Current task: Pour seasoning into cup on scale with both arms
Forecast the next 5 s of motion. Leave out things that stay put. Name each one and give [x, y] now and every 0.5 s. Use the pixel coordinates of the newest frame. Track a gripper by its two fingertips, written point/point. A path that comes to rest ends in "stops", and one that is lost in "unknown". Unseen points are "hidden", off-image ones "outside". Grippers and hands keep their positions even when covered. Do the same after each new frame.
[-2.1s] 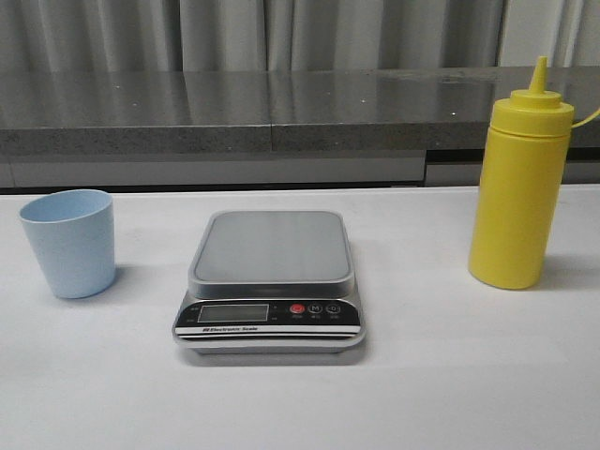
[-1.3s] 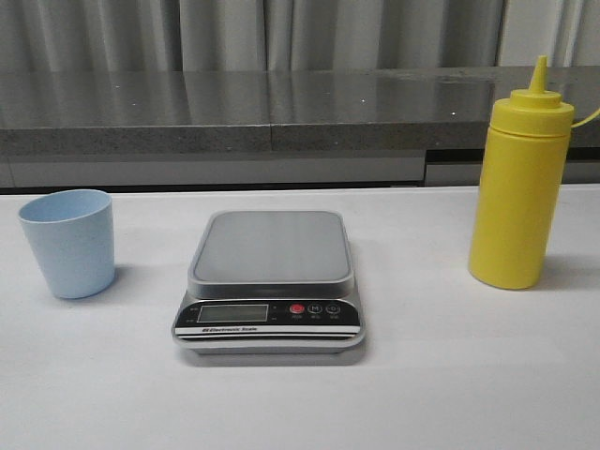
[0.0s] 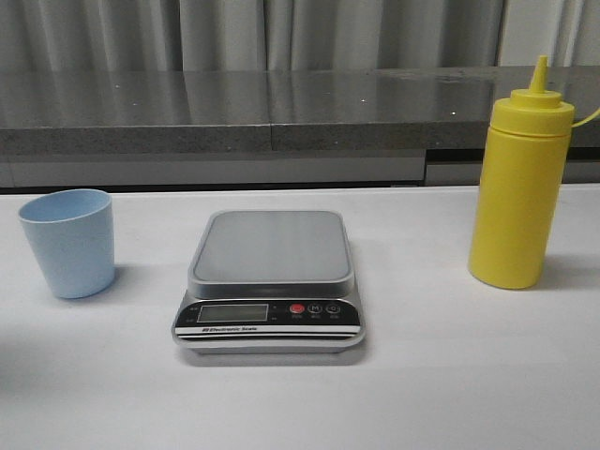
light blue cup: [69, 243] [69, 243] [68, 243] [105, 226] [168, 198] [231, 171] [261, 193] [261, 201] stops
robot's left gripper: outside outside/[12, 164] [1, 241]/[52, 236] [28, 246]/[35, 245] [68, 151]/[73, 150] [195, 137]/[199, 138] [230, 178]/[237, 180] [229, 156]/[258, 159] [204, 25]/[216, 24] outside outside

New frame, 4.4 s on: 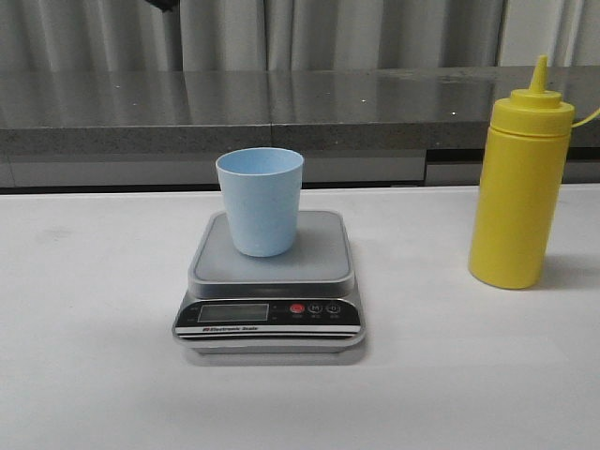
robot's right gripper: outside outside outside outside outside outside outside [571, 170]/outside [533, 212]/outside [495, 216]/[564, 220] [487, 219]/[542, 222]

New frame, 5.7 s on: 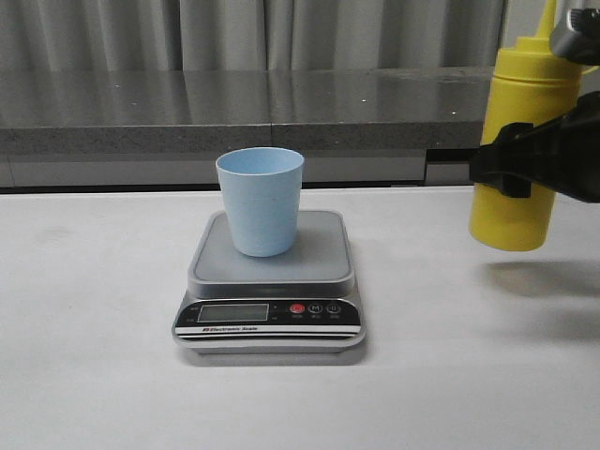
yellow squeeze bottle: [525, 138] [467, 103] [447, 105] [427, 110] [411, 113] [400, 116] [394, 130] [395, 118] [389, 102] [383, 75] [431, 25]
robot's right gripper: [490, 178]/[547, 178] [441, 153]/[491, 131] [445, 143]/[480, 98] [430, 168]/[441, 112] [433, 153]/[432, 96] [415, 158]/[407, 102] [414, 162]/[402, 107] [421, 149]/[409, 94] [409, 124]/[384, 72] [404, 115]/[388, 59] [420, 49]/[465, 11]

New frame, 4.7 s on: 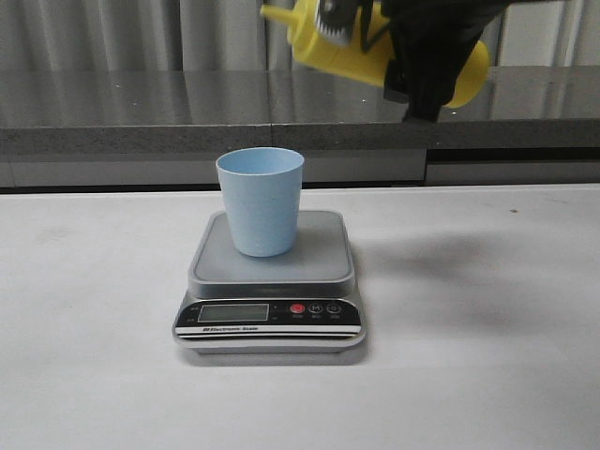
yellow squeeze bottle: [383, 50] [463, 9] [504, 66] [523, 116] [510, 156] [506, 172] stops
robot's right gripper: [394, 92]/[408, 33] [434, 46]/[486, 25] [503, 105]/[560, 95] [493, 166]/[545, 164] [480, 207]/[531, 205] [476, 208]/[525, 206] [471, 195]/[531, 192] [501, 189]/[568, 186] outside outside outside

